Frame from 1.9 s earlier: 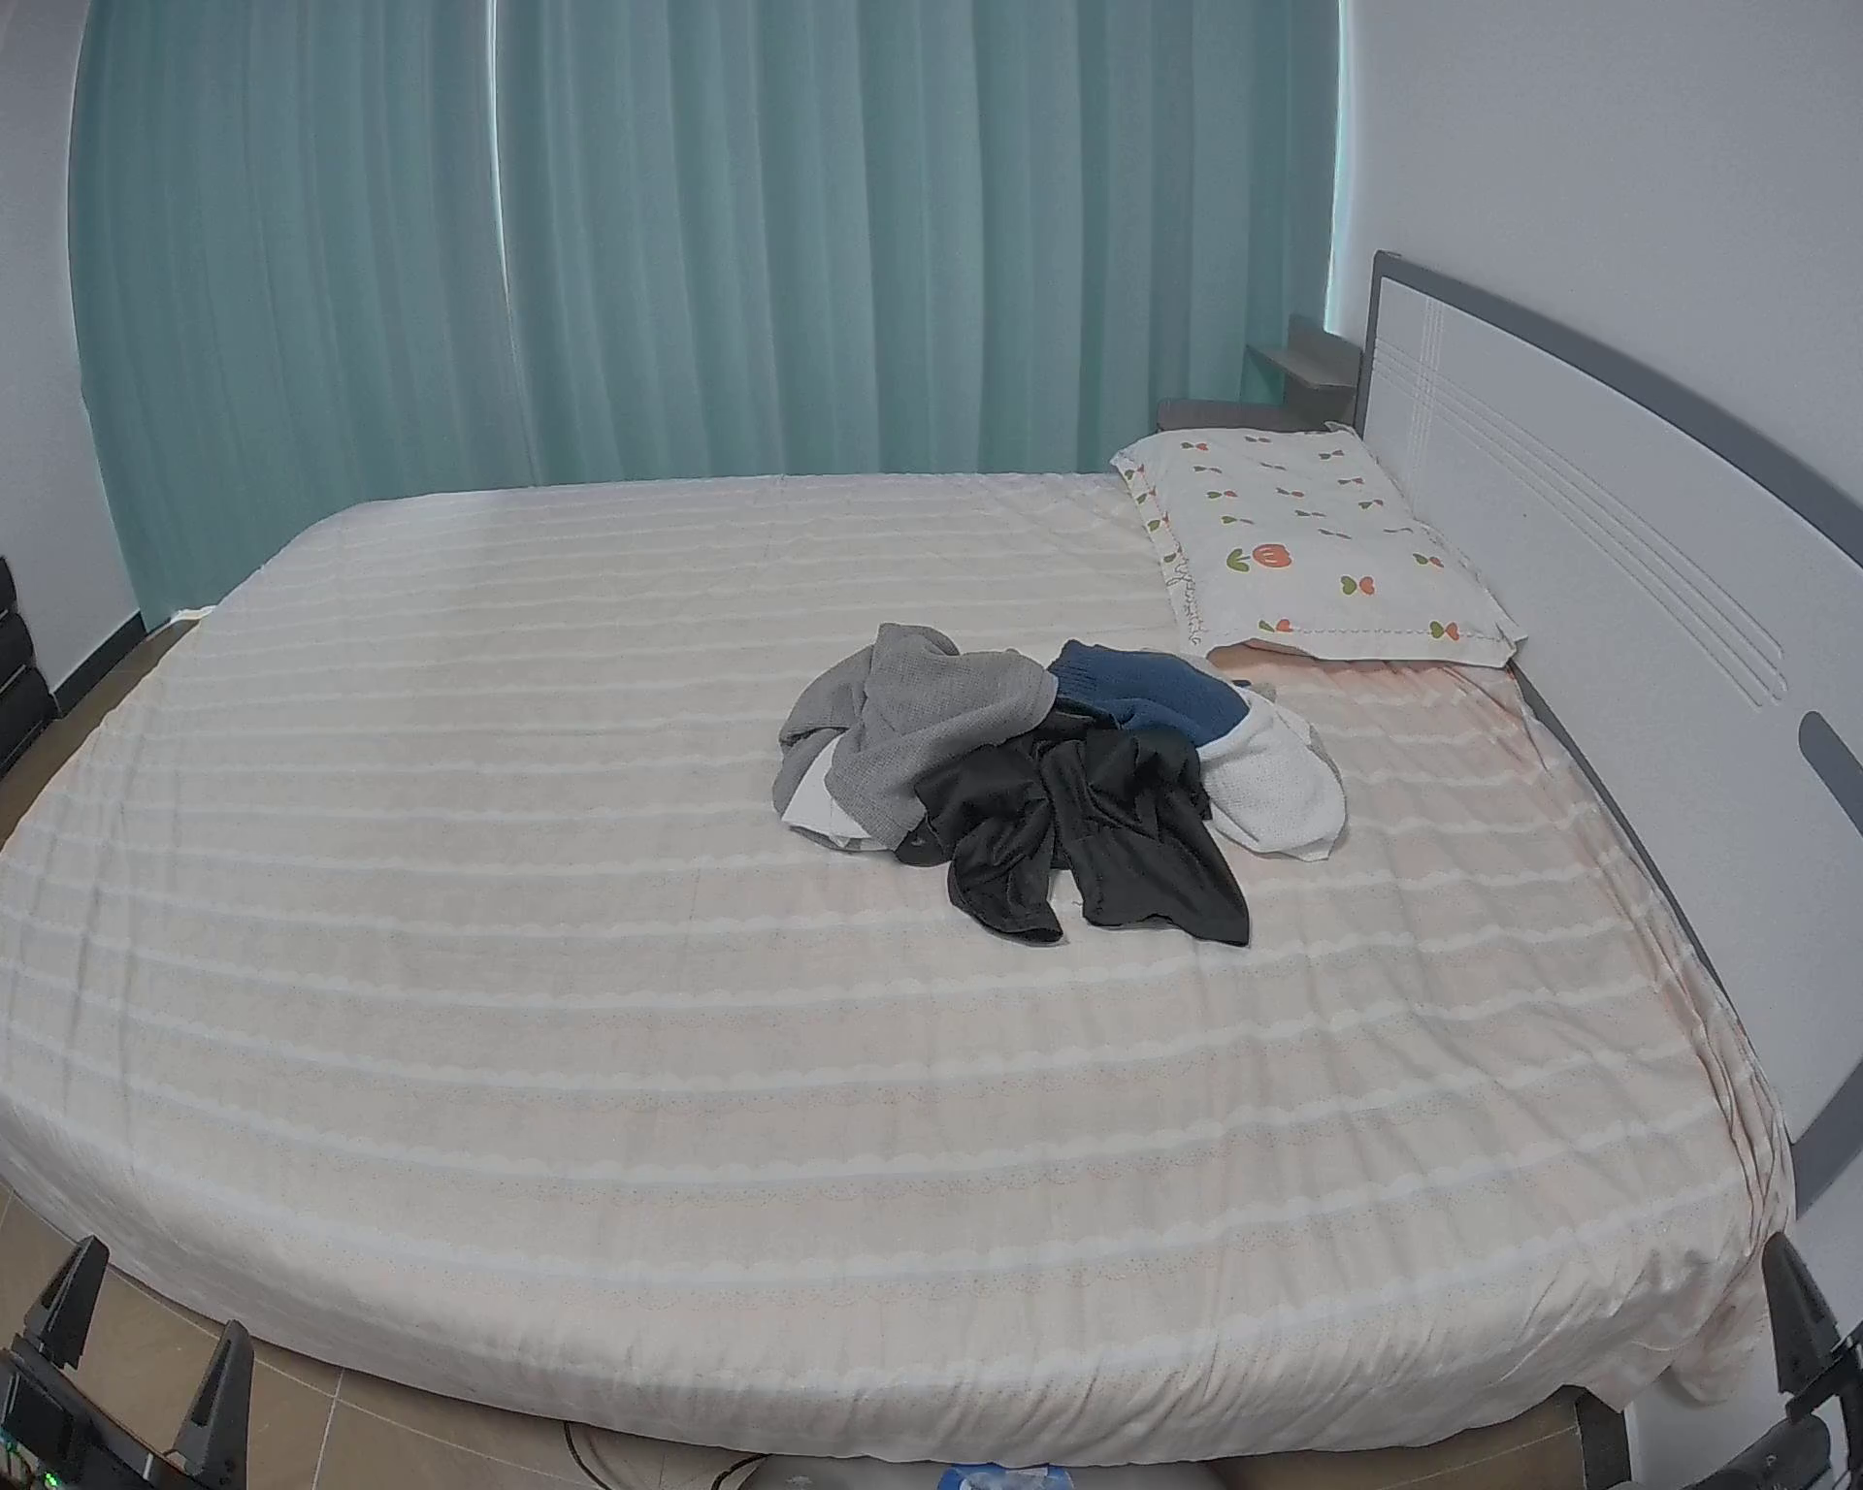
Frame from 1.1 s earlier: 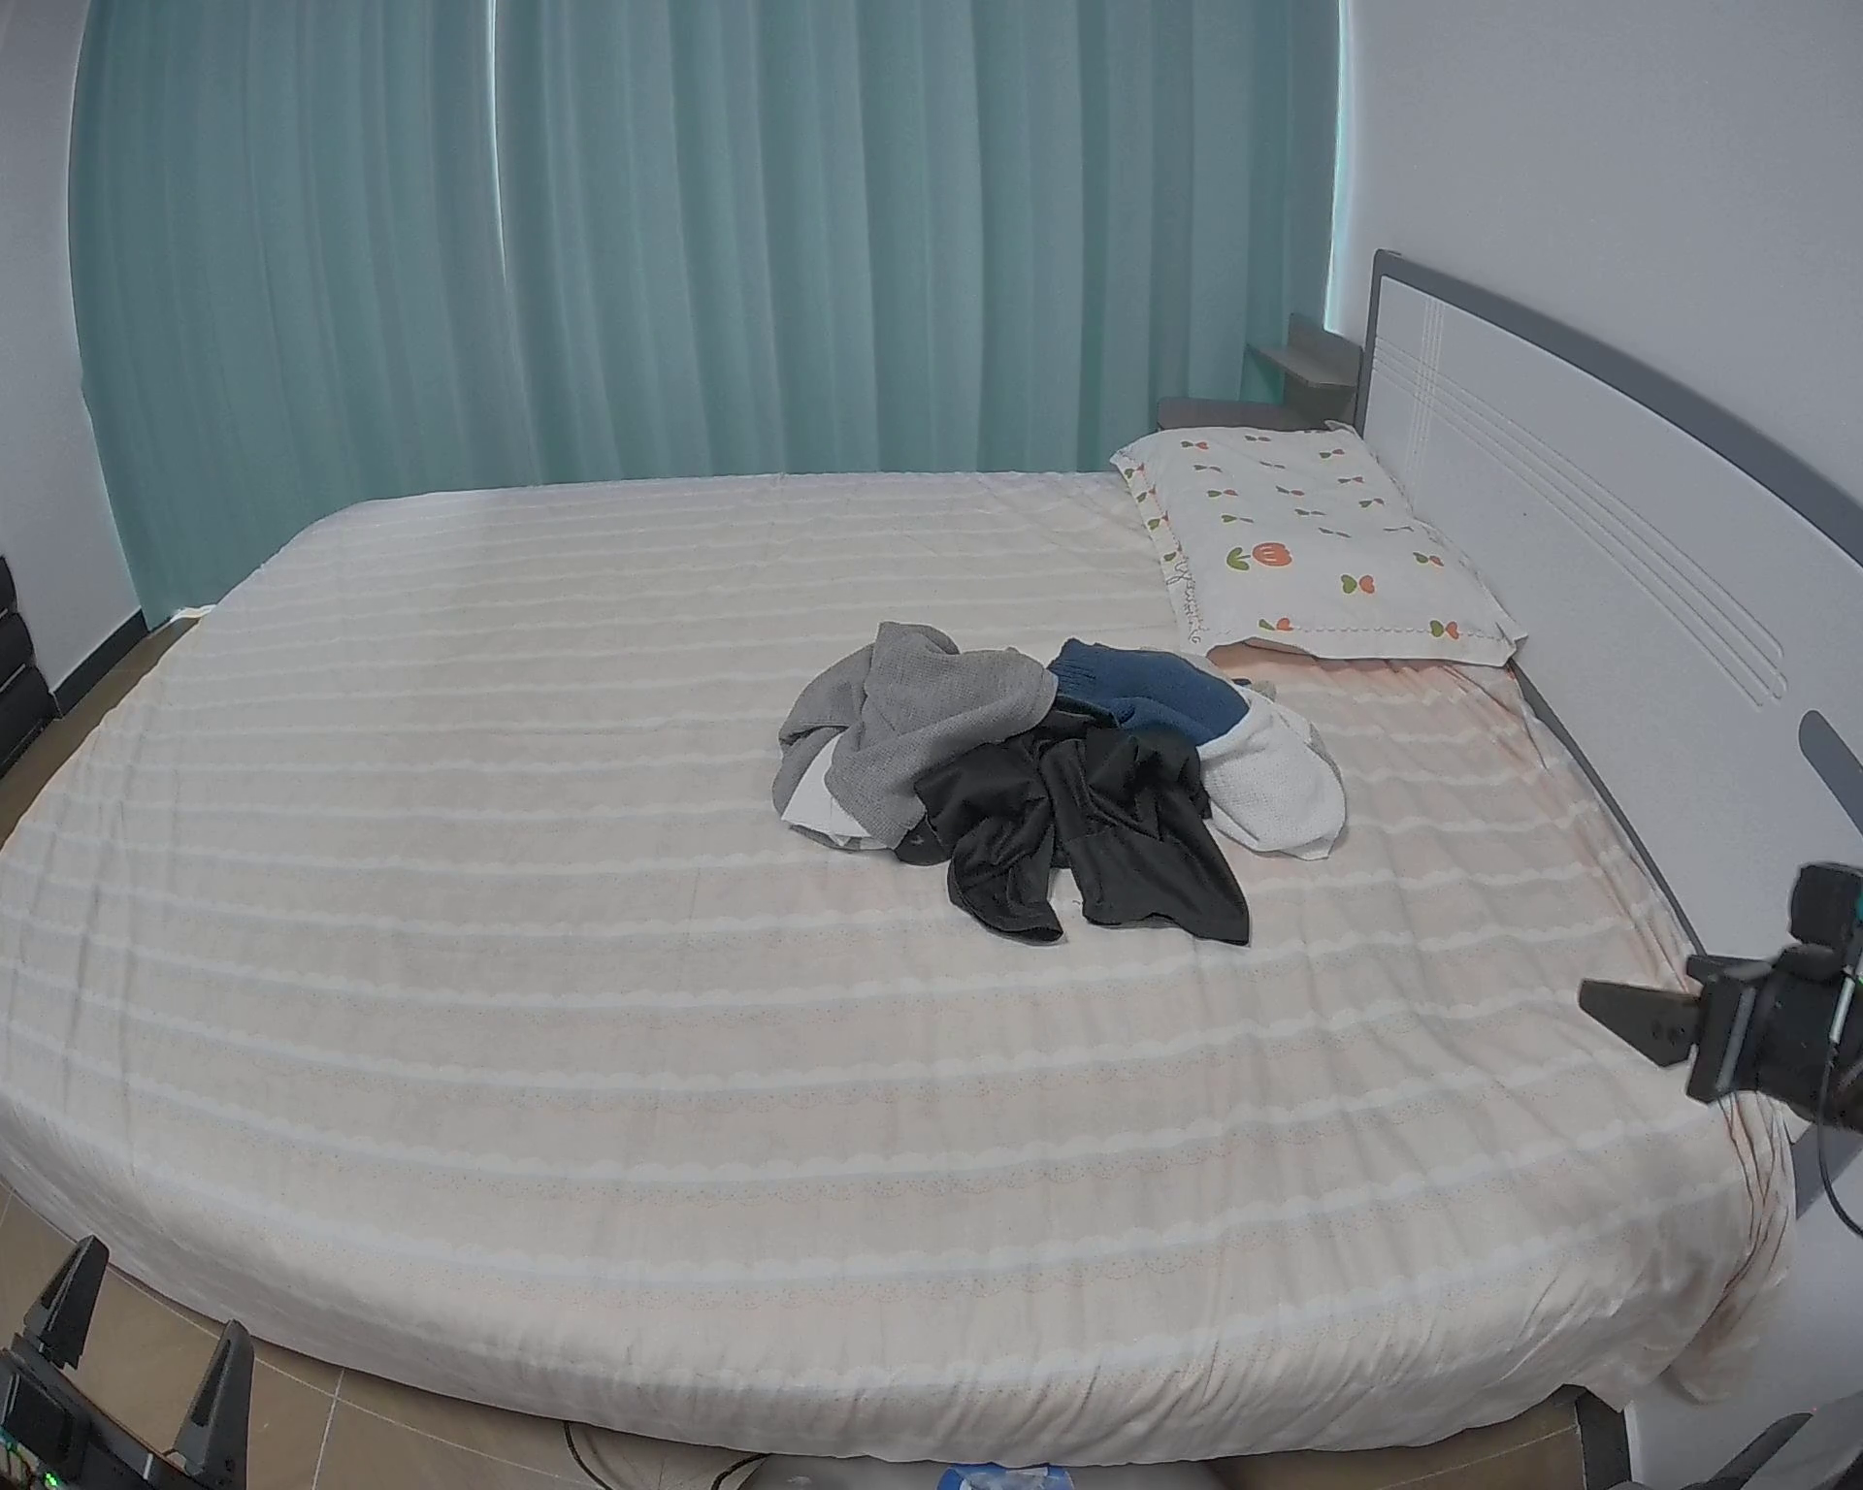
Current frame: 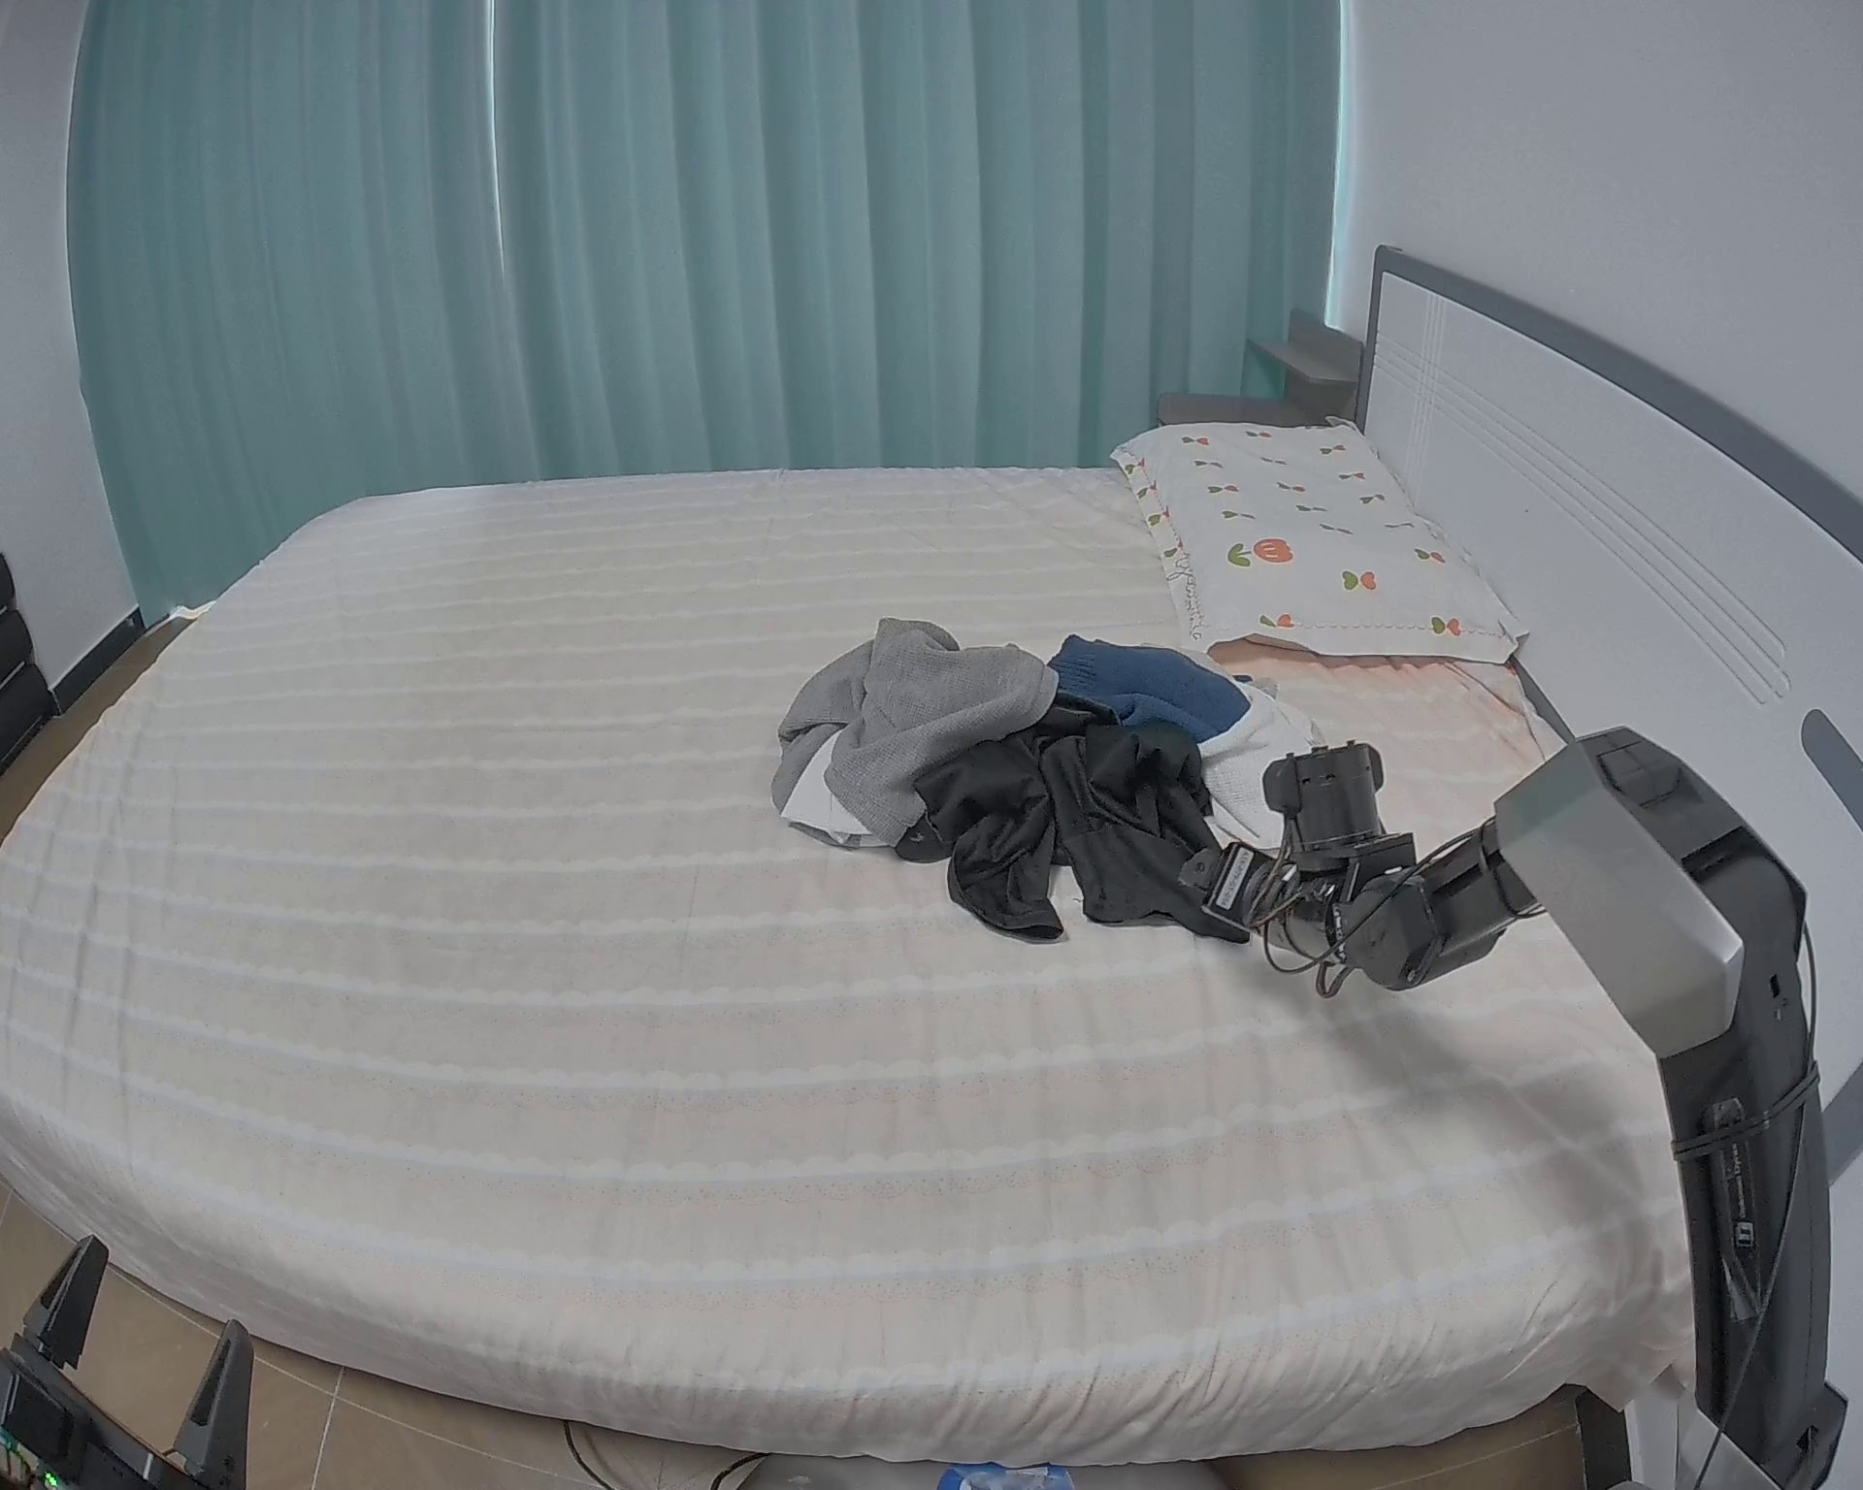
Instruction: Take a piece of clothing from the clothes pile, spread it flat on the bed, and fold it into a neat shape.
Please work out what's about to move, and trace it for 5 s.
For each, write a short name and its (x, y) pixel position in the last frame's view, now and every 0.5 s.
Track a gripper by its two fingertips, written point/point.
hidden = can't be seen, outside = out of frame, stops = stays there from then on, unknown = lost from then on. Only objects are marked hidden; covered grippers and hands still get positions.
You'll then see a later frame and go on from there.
black T-shirt: (1083, 829) (1083, 829) (1083, 829) (1092, 842) (1116, 872) (1143, 893) (1180, 879) (1201, 870) (1212, 880) (1237, 888) (1249, 891)
robot's left gripper: (104, 1245)/(239, 1327) (104, 1245)/(239, 1327) (104, 1245)/(239, 1327) (104, 1245)/(239, 1327) (102, 1243)/(237, 1326) (23, 1103)/(138, 1198) (229, 950)/(366, 1019) (594, 963)/(758, 1012) (862, 1009)/(1012, 1044) (874, 989)/(1014, 1011) (900, 990)/(1028, 1011)
robot's right gripper: (1195, 863)/(1295, 912) (1170, 875)/(1267, 924) (1170, 869)/(1251, 915) (1218, 924)/(1223, 927) (1259, 981)/(1264, 985) (1381, 977)/(1384, 980) (1468, 787)/(1470, 791) (1479, 677)/(1480, 682) (1417, 594)/(1418, 601) (1471, 512)/(1469, 520) (1480, 478)/(1478, 486)

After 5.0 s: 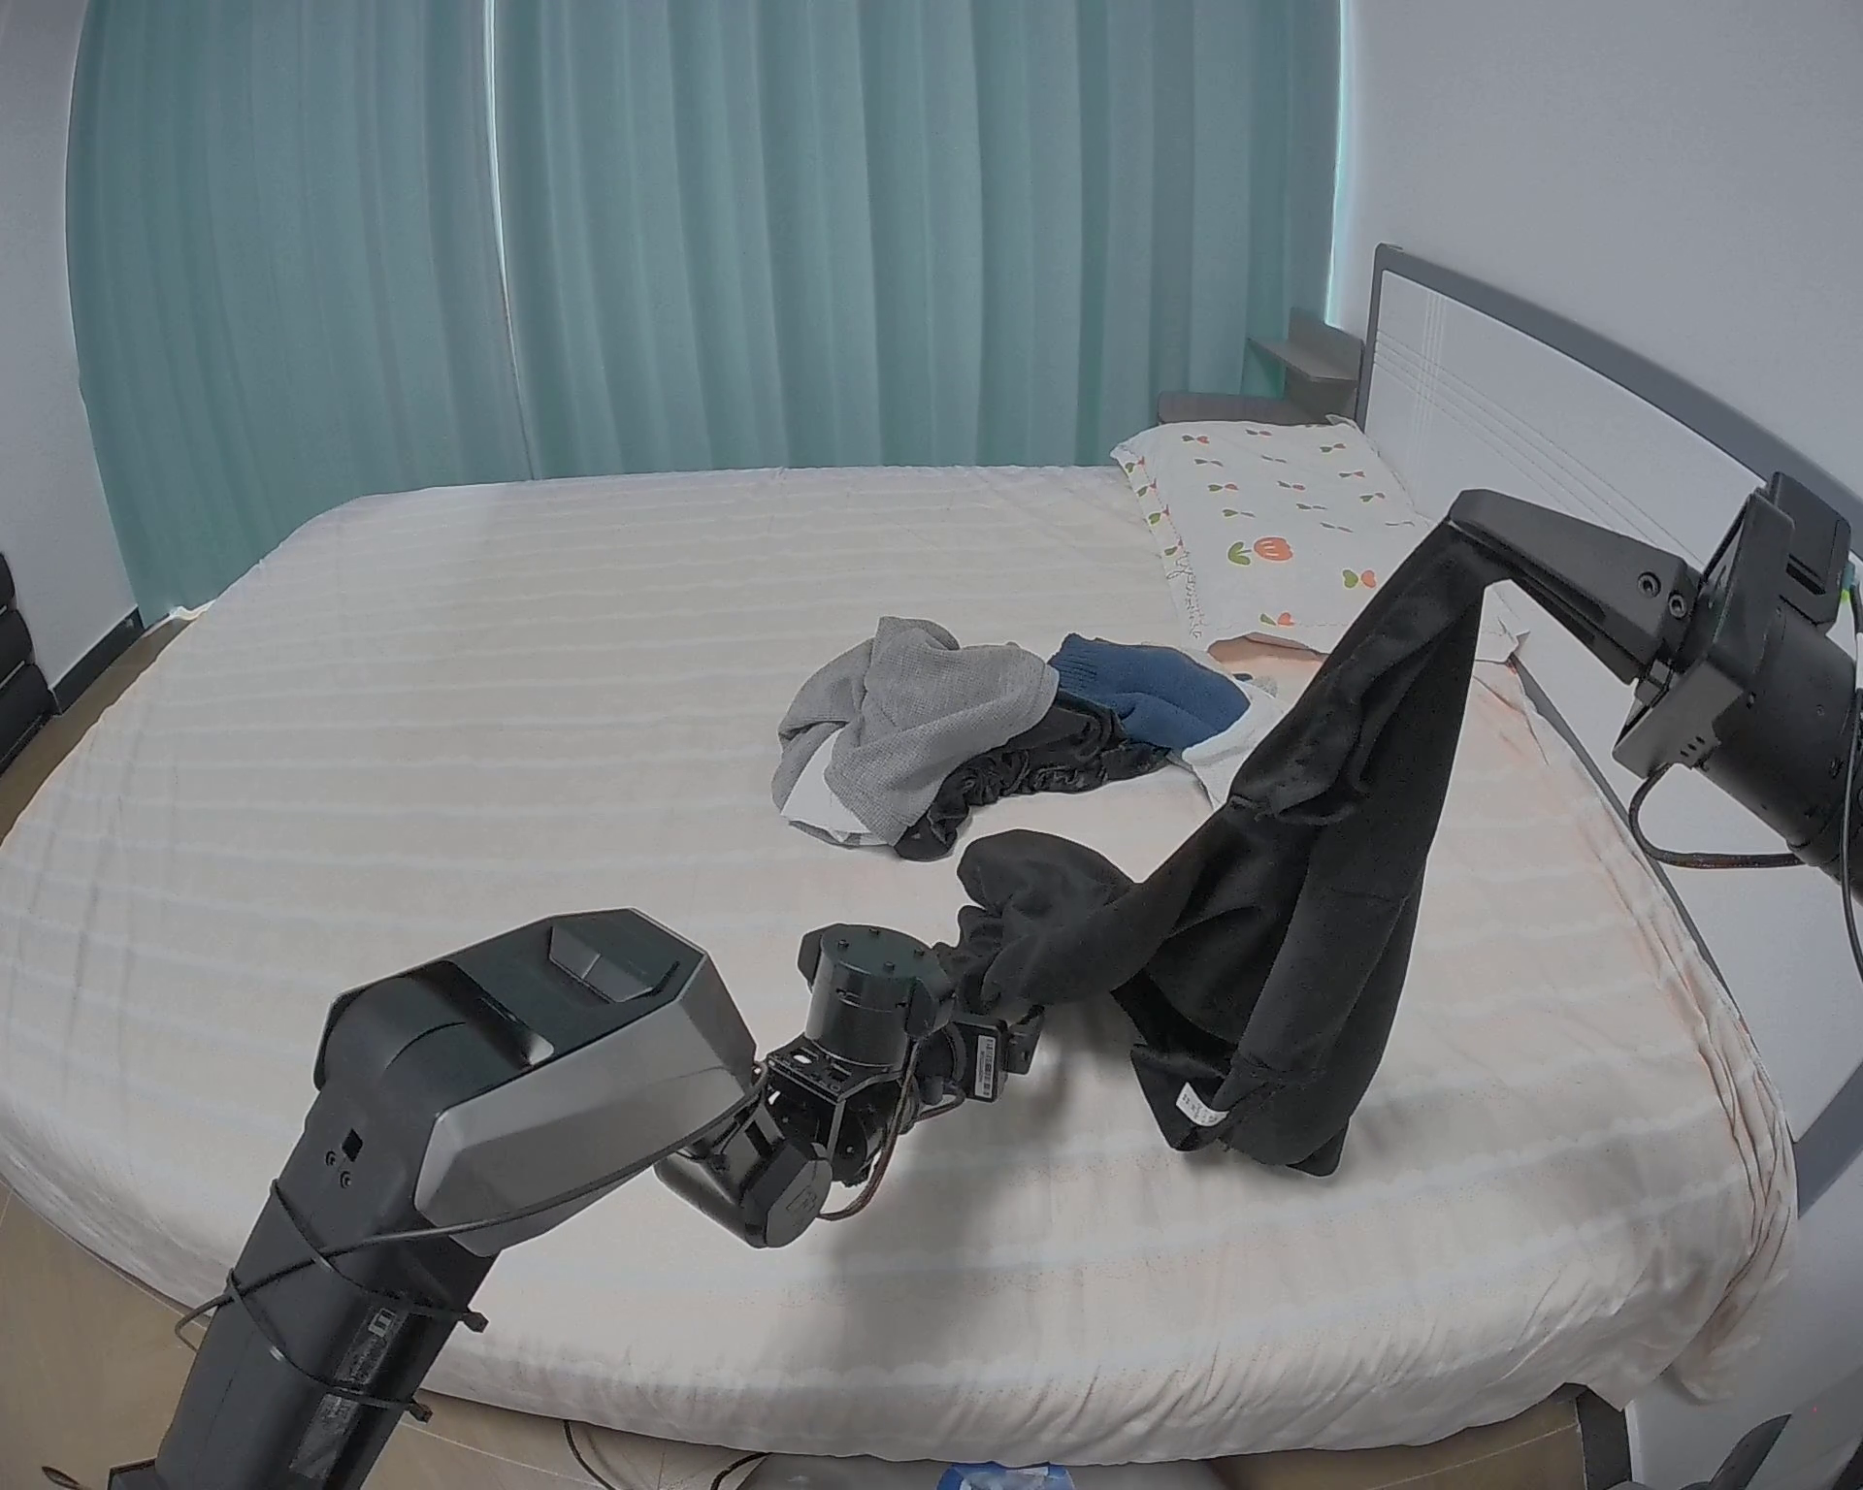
black T-shirt: (1249, 891) (1252, 888) (1225, 934) (1161, 882) (1078, 992) (1057, 1053) (1047, 1027) (1042, 1013) (1053, 994) (1063, 975) (1071, 961)
robot's left gripper: (900, 990)/(1028, 1011) (939, 946)/(1005, 947) (907, 922)/(917, 920) (817, 716)/(829, 710) (756, 893)/(767, 887) (749, 1023)/(759, 1017) (746, 1013)/(755, 1007) (725, 987)/(733, 980) (700, 926)/(708, 918) (681, 901)/(689, 893) (669, 897)/(677, 889)
robot's right gripper: (1480, 478)/(1478, 486) (1475, 480)/(1474, 489) (1432, 556)/(1433, 563) (1401, 420)/(1404, 427) (1348, 658)/(1352, 664) (1321, 772)/(1326, 777) (1326, 782)/(1331, 787) (1337, 768)/(1341, 773) (1350, 712)/(1354, 717) (1350, 656)/(1354, 662) (1364, 633)/(1367, 640)

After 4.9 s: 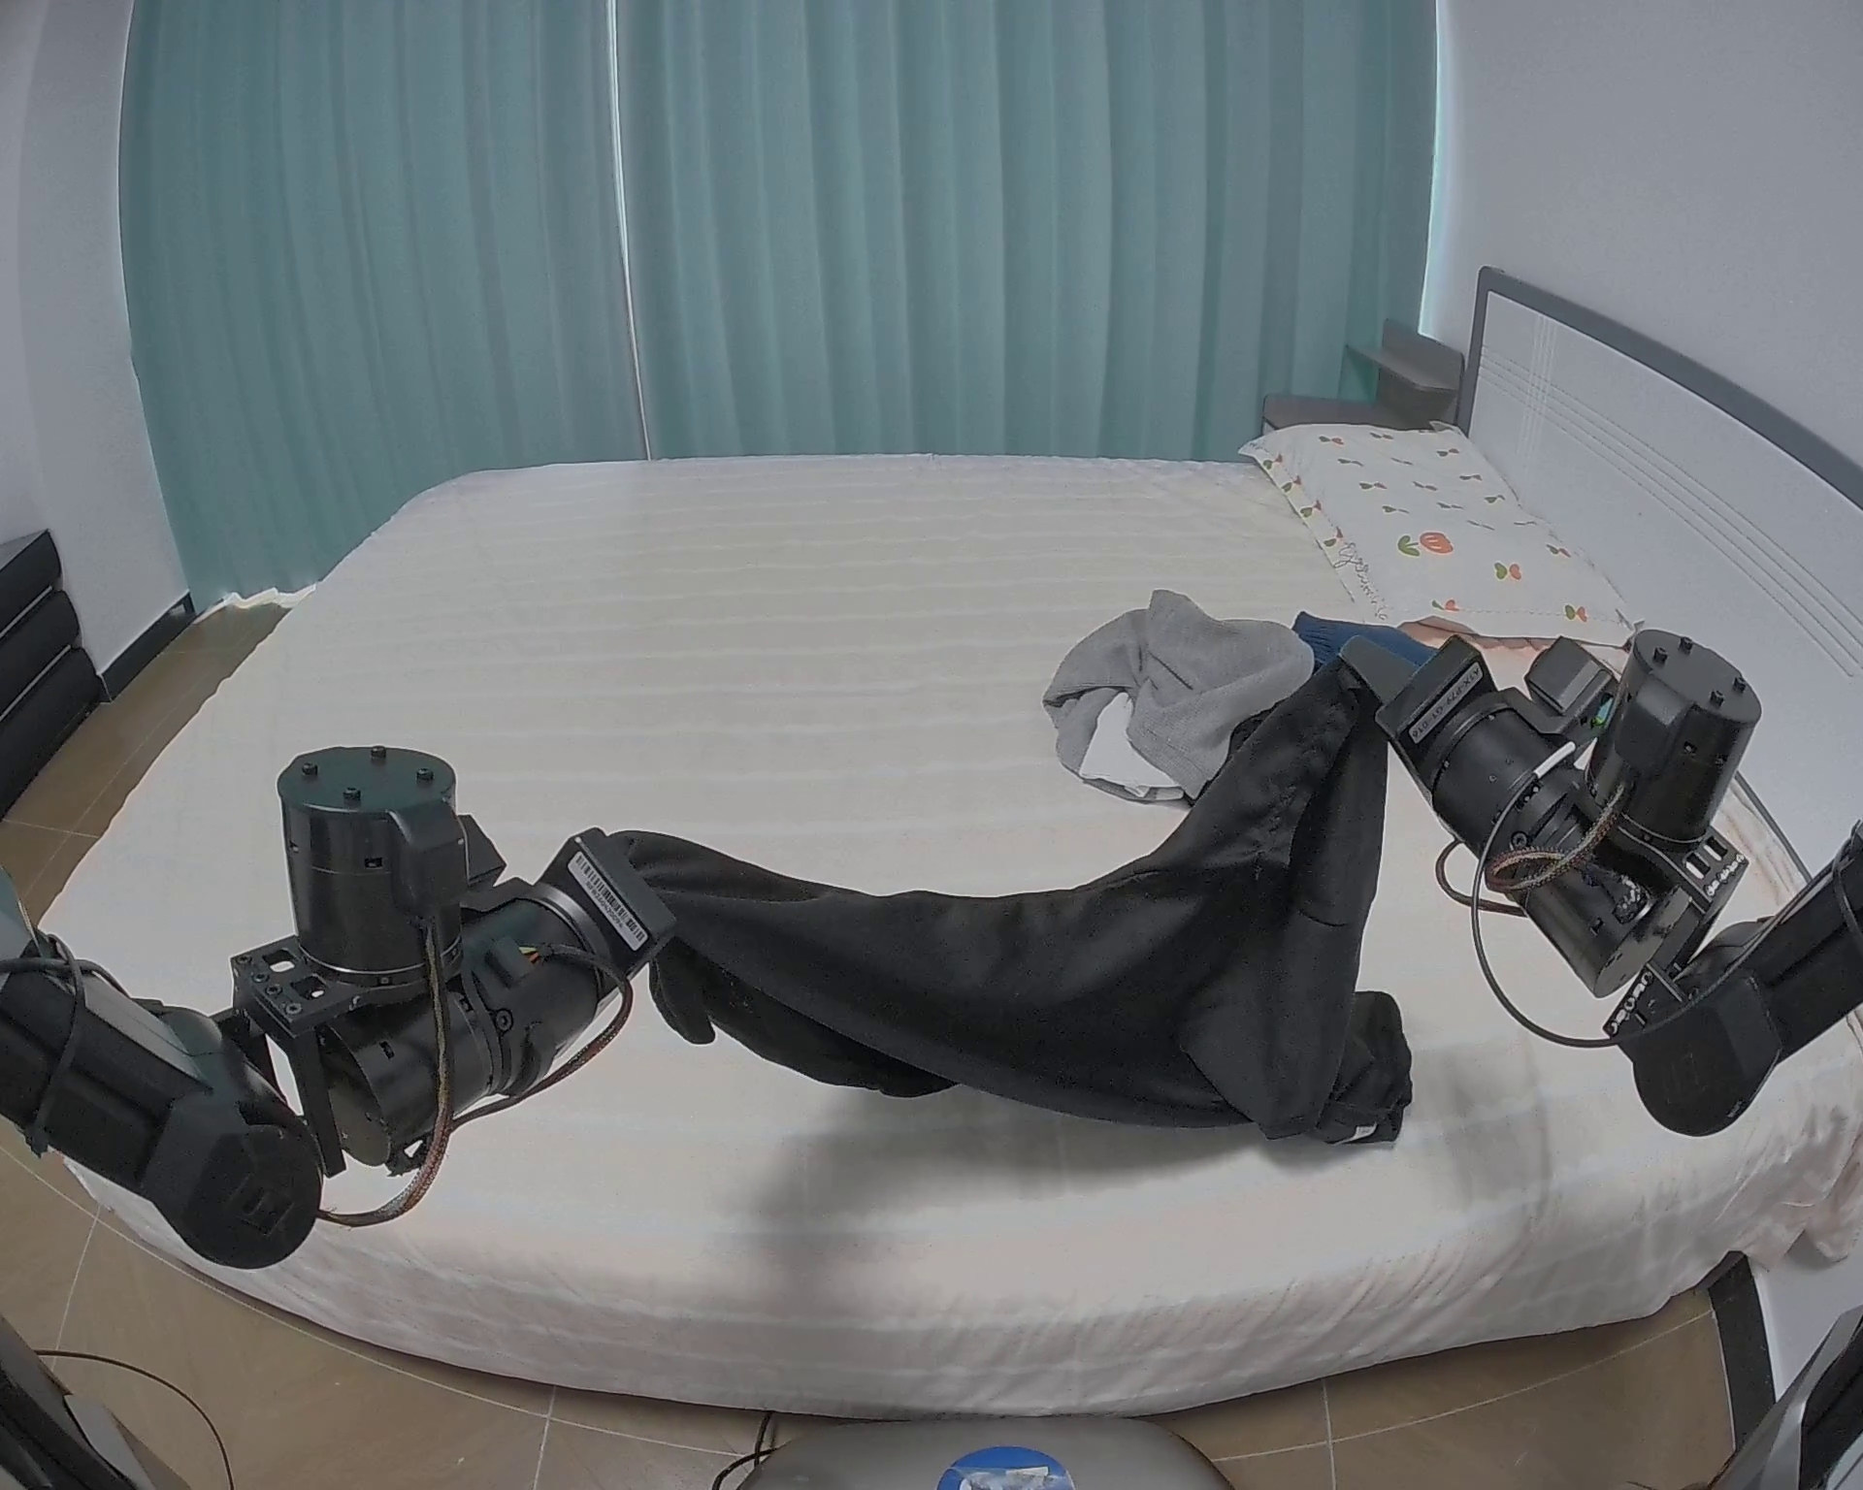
black T-shirt: (1071, 960) (1071, 962) (1073, 969) (1074, 974) (1046, 912) (1068, 831) (1114, 789) (1085, 914) (1061, 1019) (1053, 1090) (1054, 1100)
robot's left gripper: (671, 897)/(678, 889) (665, 894)/(673, 886) (669, 900)/(677, 892) (699, 934)/(707, 926) (663, 882)/(671, 874) (596, 655)/(605, 643) (670, 617)/(678, 606) (718, 730)/(726, 722) (756, 805)/(764, 797) (719, 974)/(803, 884) (680, 1019)/(771, 934)
robot's right gripper: (1363, 635)/(1367, 642) (1361, 637)/(1365, 643) (1344, 643)/(1348, 649) (1372, 700)/(1376, 706) (1458, 574)/(1462, 581) (1637, 221)/(1640, 230) (1526, 272)/(1531, 280) (1397, 423)/(1402, 429) (1313, 622)/(1318, 627) (1229, 775)/(1316, 833) (1300, 821)/(1378, 889)

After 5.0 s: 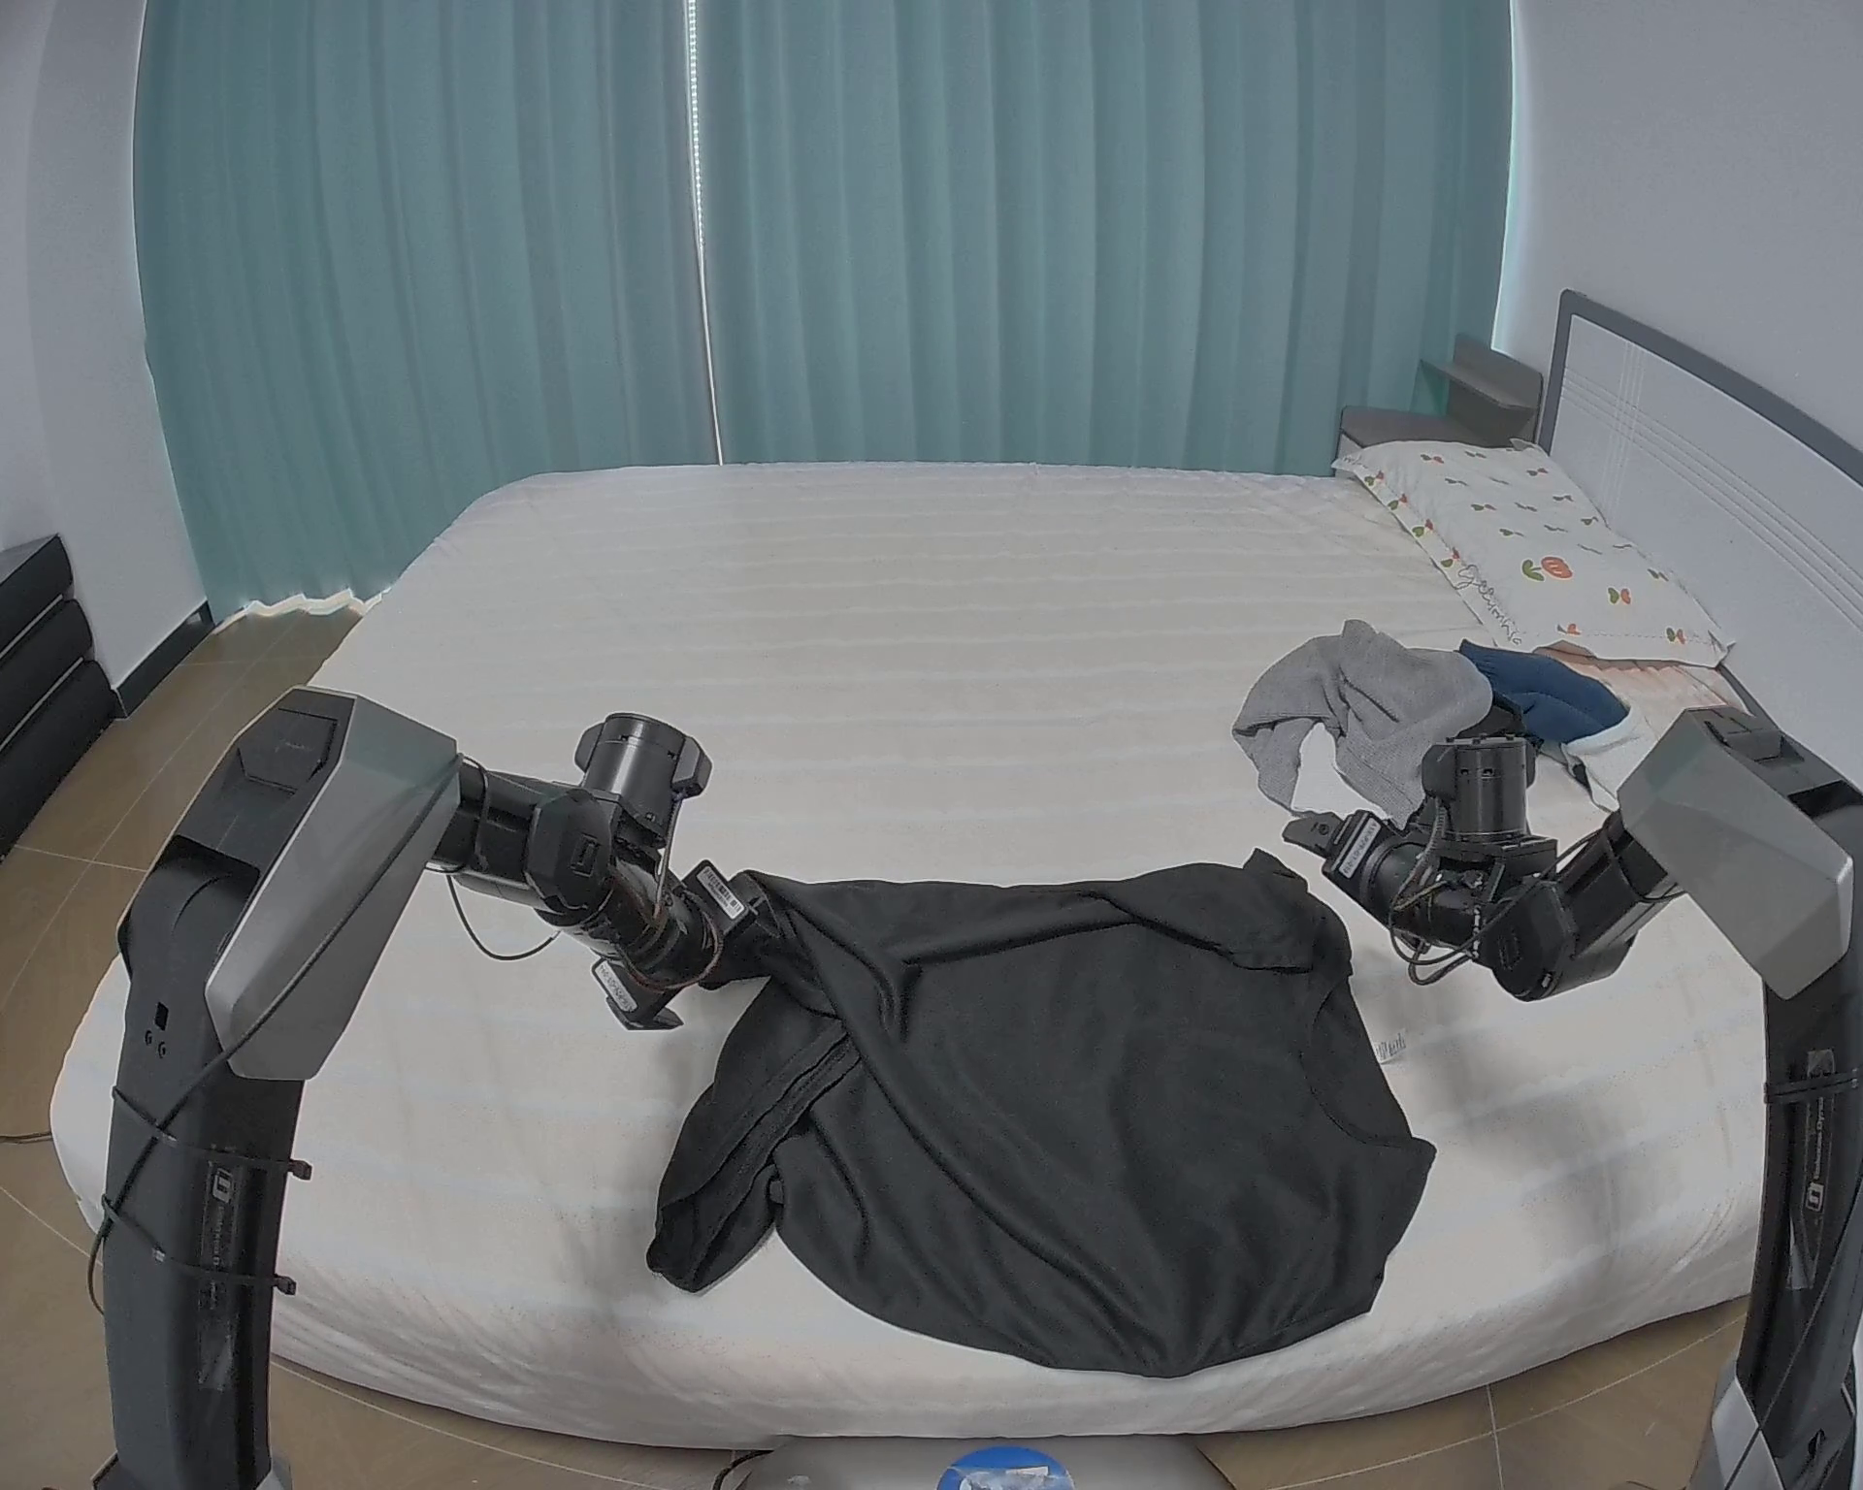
black T-shirt: (1054, 1100) (1054, 1100) (1054, 1100) (1039, 1089) (1028, 1080) stops
robot's left gripper: (680, 1019)/(771, 934) (675, 980)/(769, 902) (737, 920)/(747, 911) (692, 781)/(698, 775) (638, 844)/(714, 762) (622, 991)/(705, 907) (625, 1054)/(691, 950) (614, 1069)/(676, 962) stops
robot's right gripper: (1300, 821)/(1378, 889) (1376, 873)/(1441, 955) (1389, 885)/(1443, 975) (1384, 889)/(1438, 979) (1375, 913)/(1432, 998) (1359, 923)/(1421, 1003) (1269, 872)/(1337, 947) (1232, 885)/(1290, 942) (1275, 808)/(1279, 813) (1247, 749)/(1262, 764) (1243, 816)/(1314, 881)

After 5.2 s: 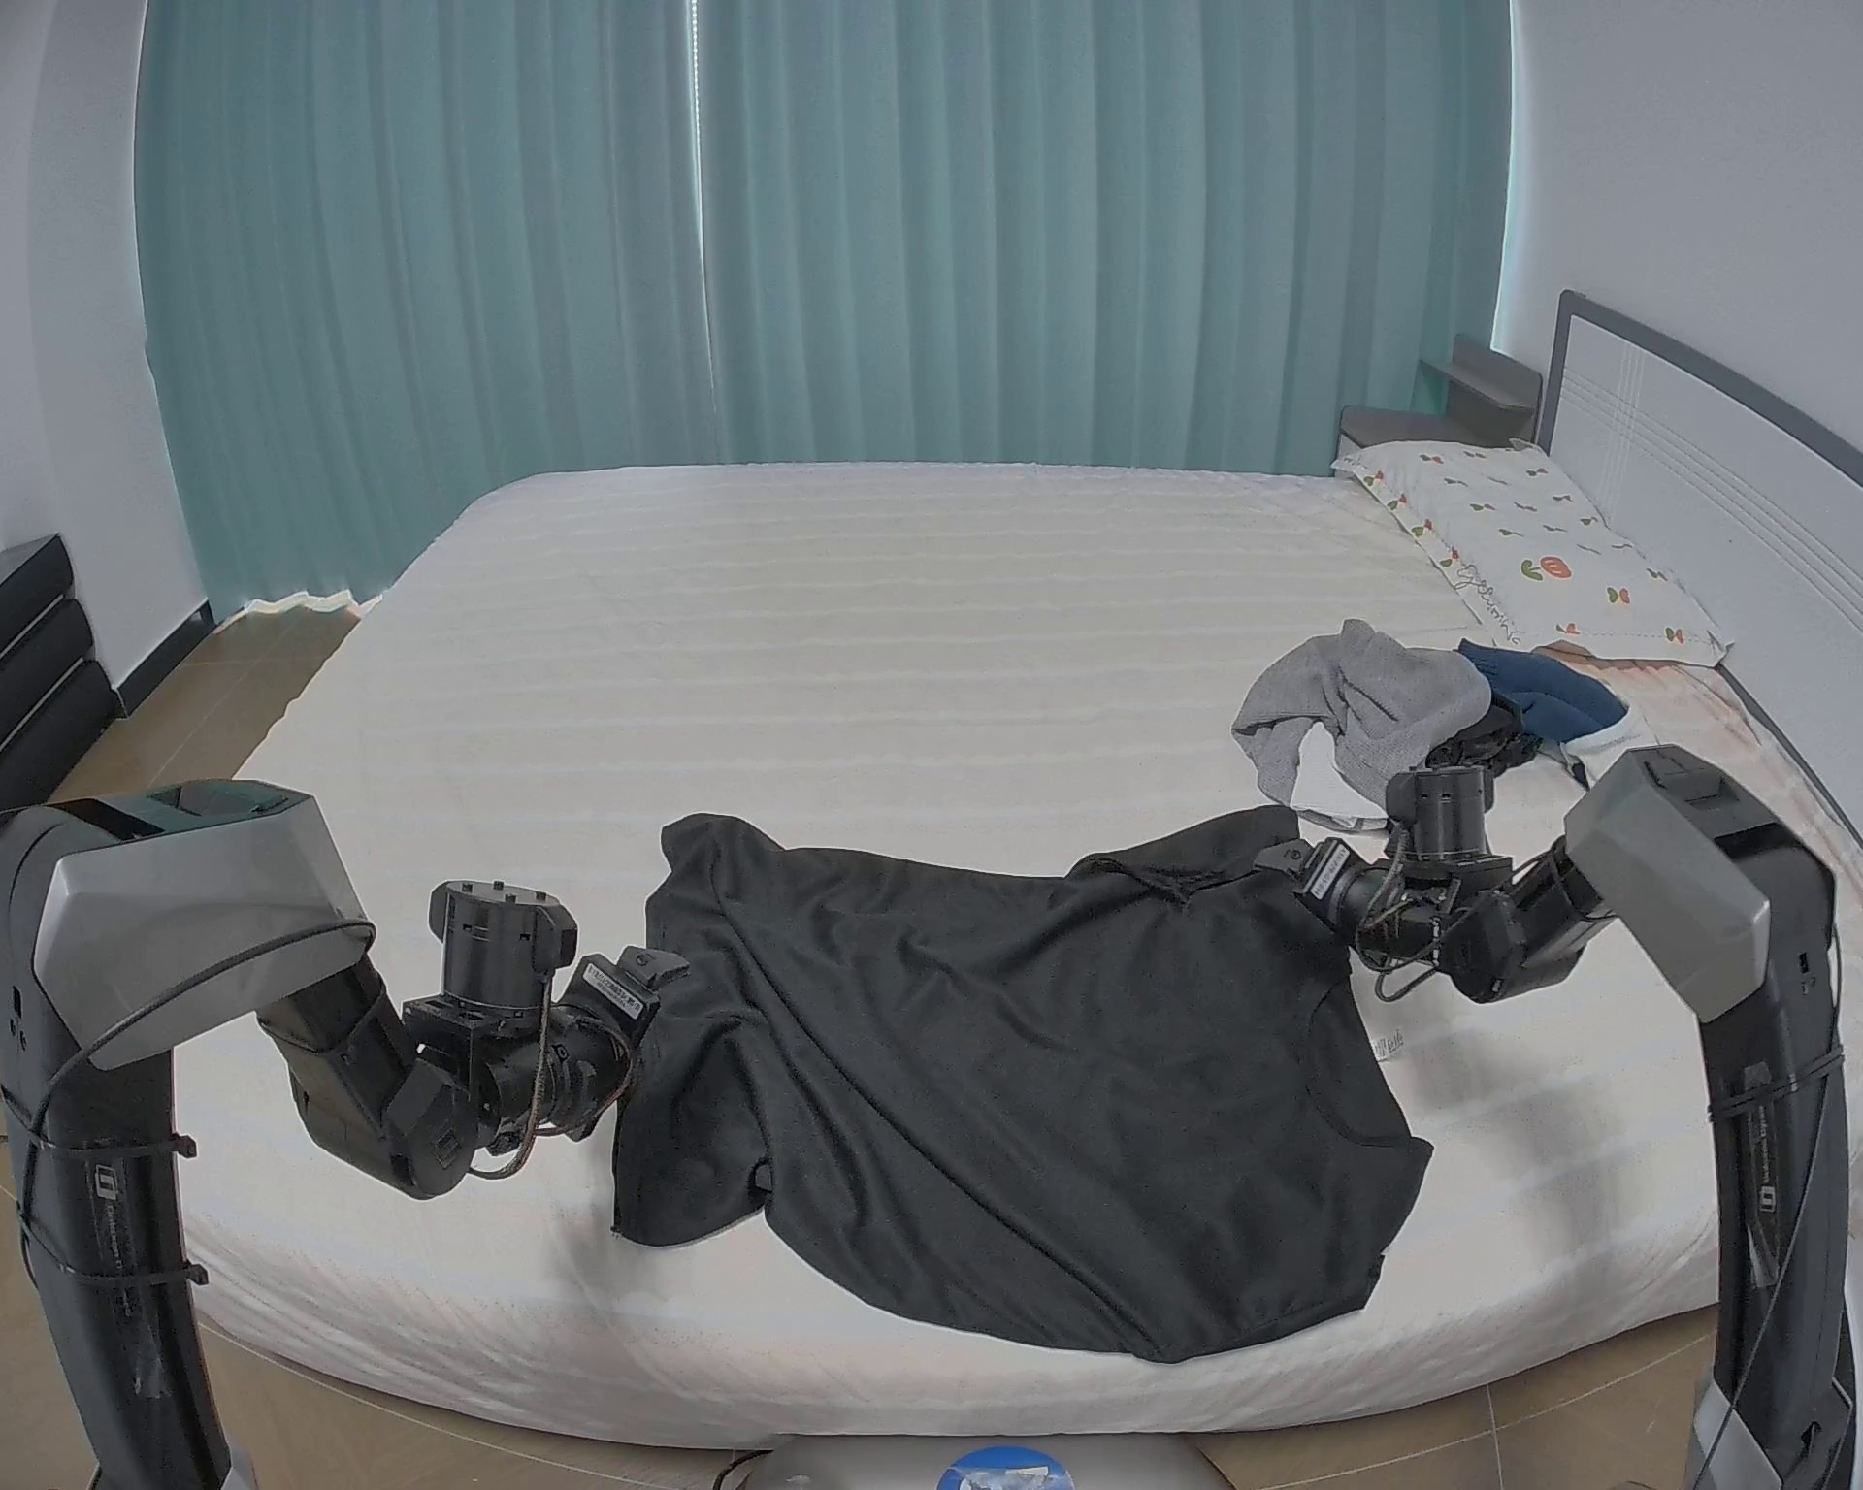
black T-shirt: (1030, 1074) (1030, 1074) (1022, 1024) (1021, 1019) (1017, 1019) (1001, 1025) (996, 1026) (986, 1015) (979, 999) stops
robot's left gripper: (620, 1080)/(680, 971) (614, 1096)/(676, 987) (621, 1171)/(704, 1078) (623, 1164)/(722, 1088) (638, 1145)/(645, 1141) (552, 1168)/(559, 1164) (531, 1142)/(538, 1138) (512, 1115)/(518, 1110) (517, 1118)/(523, 1114) (521, 1130)/(527, 1125) (524, 1136)/(530, 1132)
robot's right gripper: (1268, 850)/(1340, 917) (1355, 958)/(1426, 1028) (1401, 1081)/(1469, 1144) (1398, 1091)/(1466, 1154) (1395, 1096)/(1465, 1157) (1388, 1083)/(1458, 1145) (1360, 1093)/(1396, 1117) (1361, 994)/(1365, 997) (1316, 951)/(1333, 963) (1336, 950)/(1416, 1006) (1277, 1093)/(1367, 1122)

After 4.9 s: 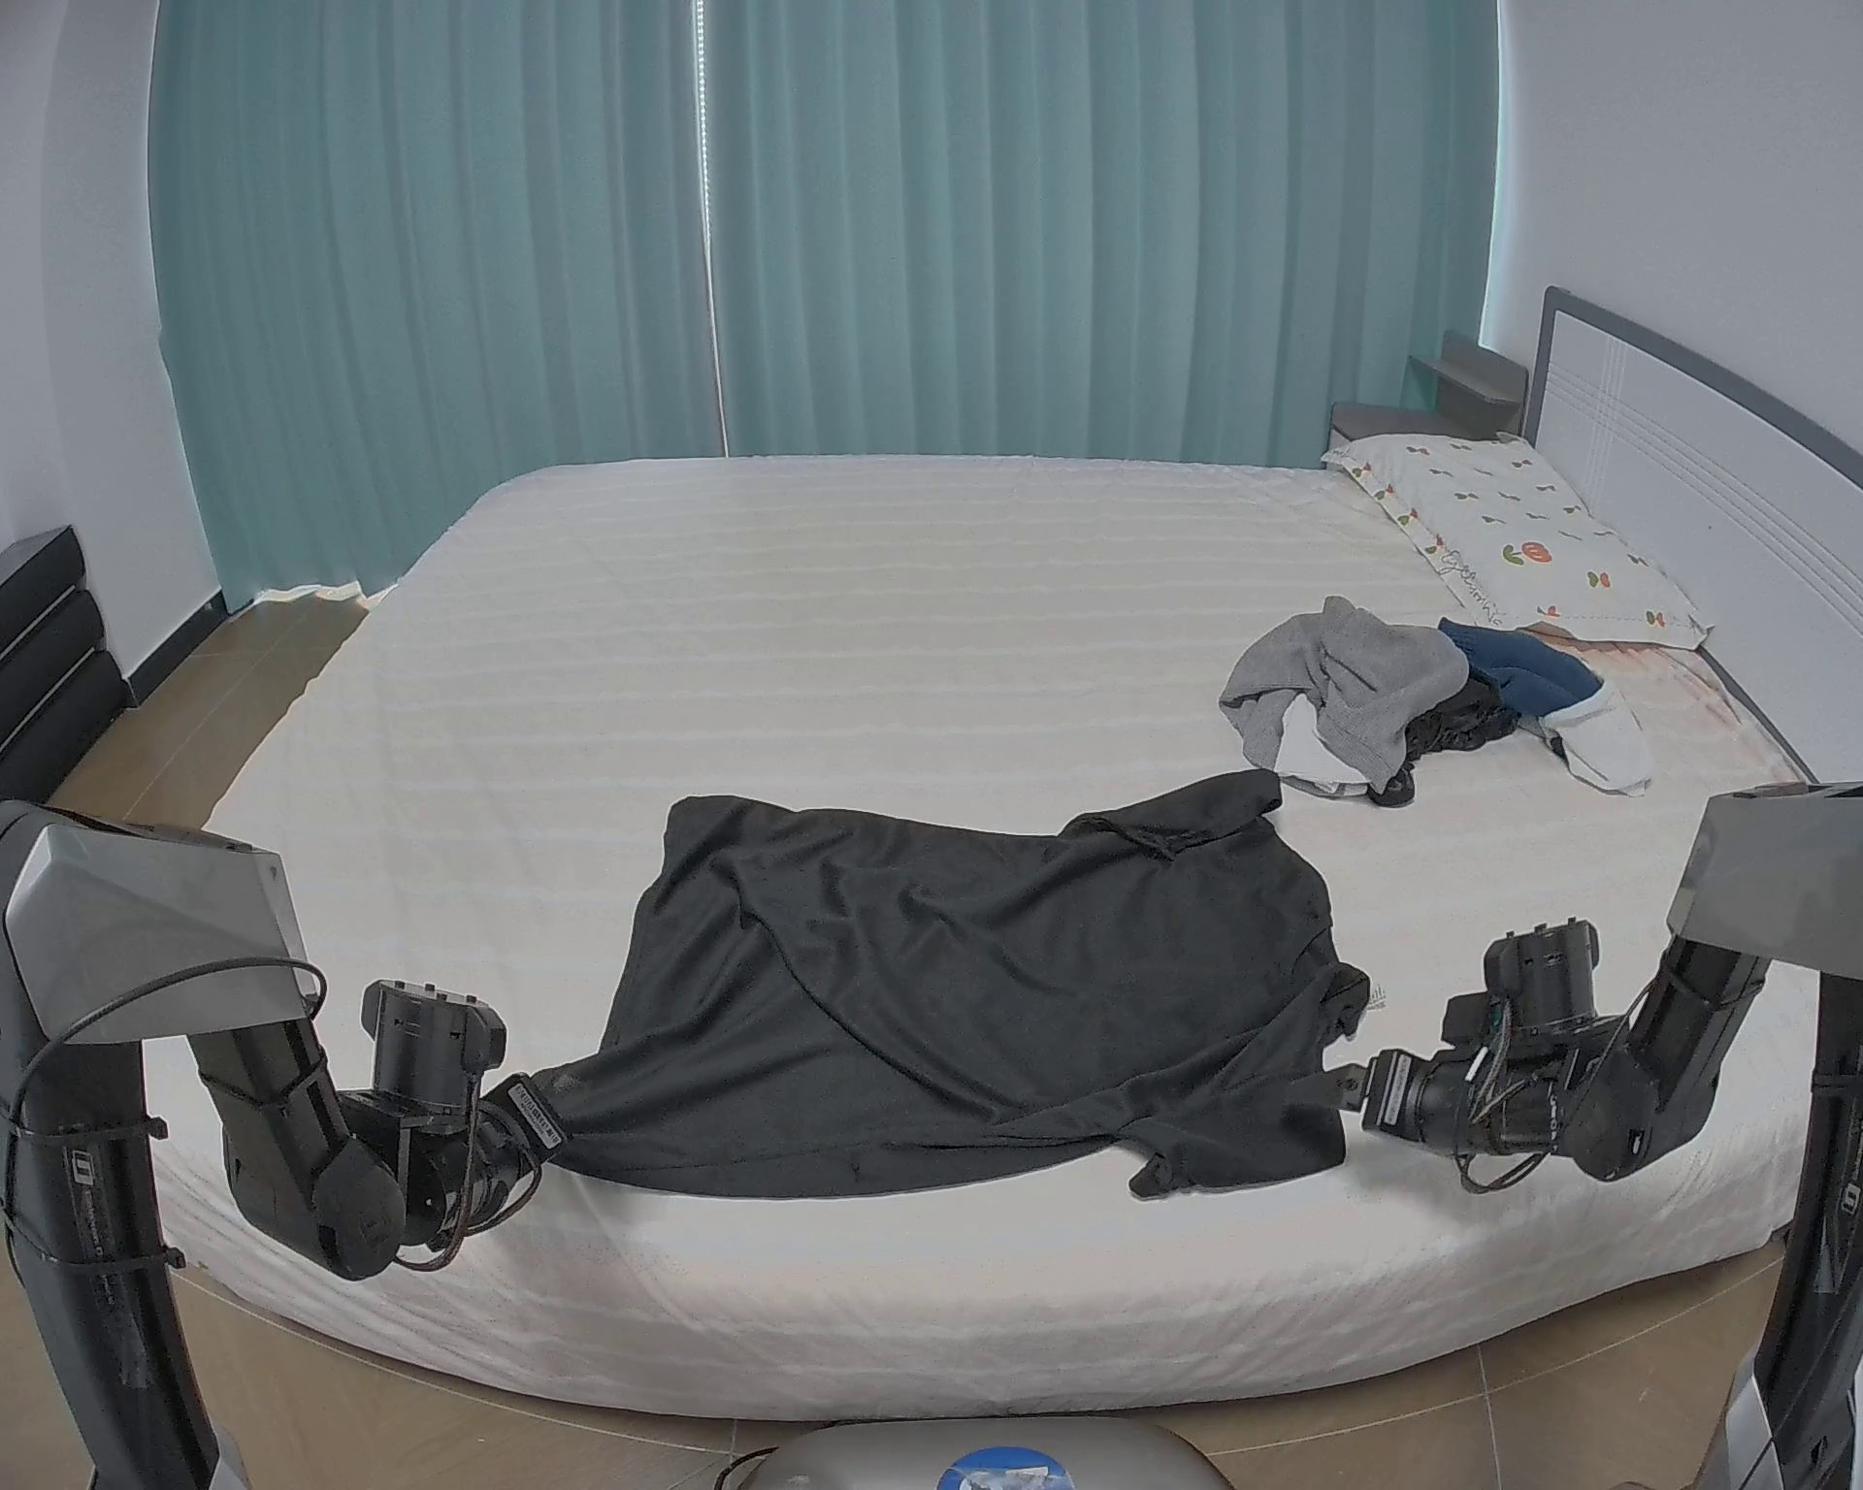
black T-shirt: (978, 995) (978, 995) (993, 1016) (1008, 1043) (1022, 1067) (1025, 1064) (1027, 1060) (1036, 1060) (1047, 1061) (1054, 1063) (1054, 1091)
robot's left gripper: (523, 1135)/(529, 1131) (524, 1136)/(530, 1132) (520, 1147)/(526, 1143) (509, 1235)/(516, 1233) (515, 1270)/(543, 1264) (482, 1239)/(605, 1201) (489, 1200)/(606, 1152) (499, 1189)/(612, 1131) (510, 1174)/(619, 1111) (522, 1166)/(621, 1089) (535, 1163)/(634, 1085)
robot's right gripper: (1299, 1076)/(1387, 1108) (1252, 1111)/(1333, 1129) (1371, 1134)/(1376, 1135) (1475, 1198)/(1480, 1198) (1461, 1248)/(1466, 1248) (1464, 1146)/(1469, 1148) (1475, 1185)/(1491, 1187) (1448, 1129)/(1528, 1164) (1438, 1131)/(1516, 1169) (1428, 1141)/(1508, 1176) (1423, 1145)/(1503, 1180)

